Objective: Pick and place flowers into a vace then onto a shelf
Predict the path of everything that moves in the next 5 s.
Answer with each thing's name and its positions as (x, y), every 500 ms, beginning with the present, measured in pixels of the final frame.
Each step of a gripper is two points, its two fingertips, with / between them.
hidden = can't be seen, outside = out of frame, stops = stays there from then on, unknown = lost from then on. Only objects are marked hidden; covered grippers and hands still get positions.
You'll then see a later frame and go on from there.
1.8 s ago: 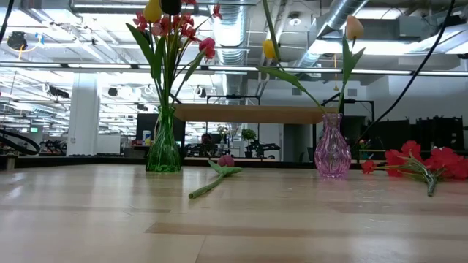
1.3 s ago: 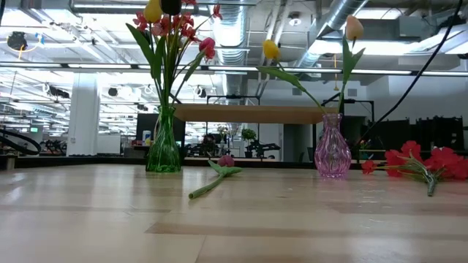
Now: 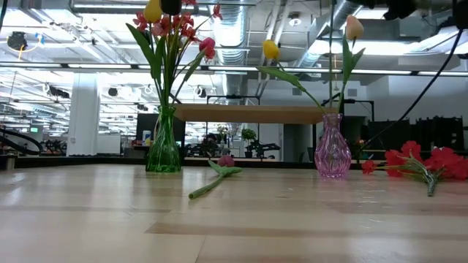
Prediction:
long-stemmed tulip with green leaves: (331, 45) (328, 48) (328, 50) (333, 51) (352, 49) (352, 48) (352, 48) (347, 54) (344, 57) stops
robot's right gripper: outside outside (322, 8)/(323, 8) (322, 9)/(325, 12) outside/(347, 10) outside/(355, 1) outside outside/(363, 11) (337, 31)/(338, 53) (284, 55)/(297, 72) (229, 118)/(246, 126)

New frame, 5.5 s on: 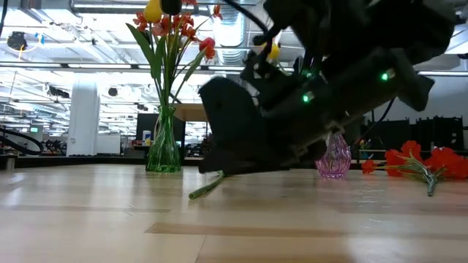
dusky pink tulip: (219, 174) (219, 174) (219, 171) (219, 175) (235, 181) (261, 187) (262, 187) (258, 186) (242, 172) (227, 159) hidden
robot's right gripper: (203, 166)/(224, 169) (215, 192)/(232, 194) (225, 197)/(231, 198) (231, 198)/(231, 198) (247, 185)/(247, 185) (301, 183)/(301, 183) (264, 177)/(273, 178) (253, 219)/(264, 218) (268, 214)/(268, 214) (280, 154)/(280, 154) (288, 42)/(288, 42)

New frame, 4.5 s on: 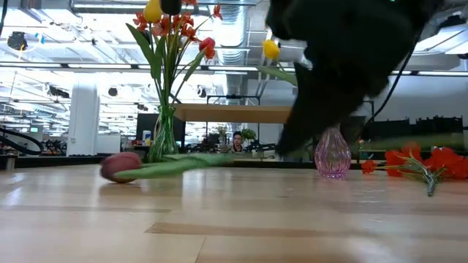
robot's right gripper: (280, 154)/(280, 154) (288, 42)/(288, 42) outside outside outside outside outside outside outside outside outside

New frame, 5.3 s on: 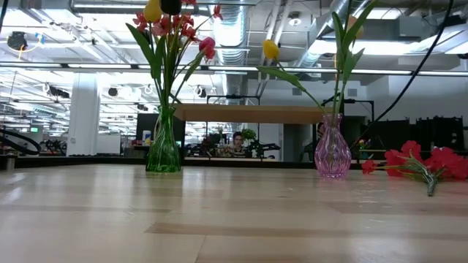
dusky pink tulip: hidden hidden (246, 6) hidden (233, 17) hidden hidden hidden (424, 20) (381, 38) (403, 47)

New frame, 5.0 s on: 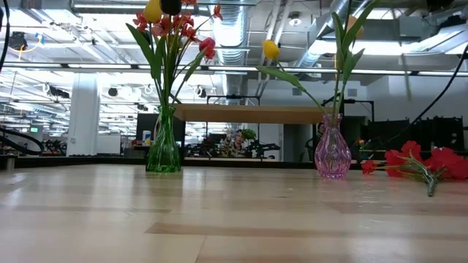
dusky pink tulip: (403, 47) hidden (458, 66) (421, 54) (380, 44) (367, 47) (362, 51) (357, 55) stops
robot's right gripper: outside outside outside outside outside outside (369, 5)/(369, 5) (362, 9)/(362, 9) (361, 11)/(361, 11) (361, 12)/(361, 12) (360, 15)/(360, 16)

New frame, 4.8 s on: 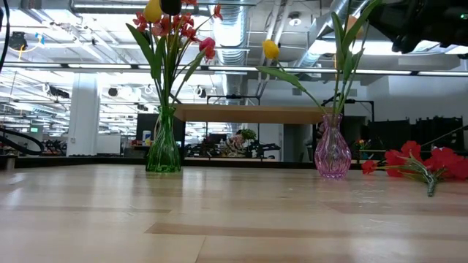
dusky pink tulip: (358, 57) (362, 57) (366, 56) (370, 56) (358, 52) (348, 51) (344, 51) (344, 50) (345, 49) (345, 48) (349, 48)
robot's right gripper: (361, 13)/(360, 14) (360, 15)/(359, 17) (359, 21)/(356, 28) (354, 18)/(351, 30) (334, 14)/(332, 24) (318, 27)/(317, 39) (330, 20)/(328, 33) (328, 25)/(325, 36) (329, 9)/(327, 23) (336, 15)/(332, 28) (346, 18)/(335, 31)

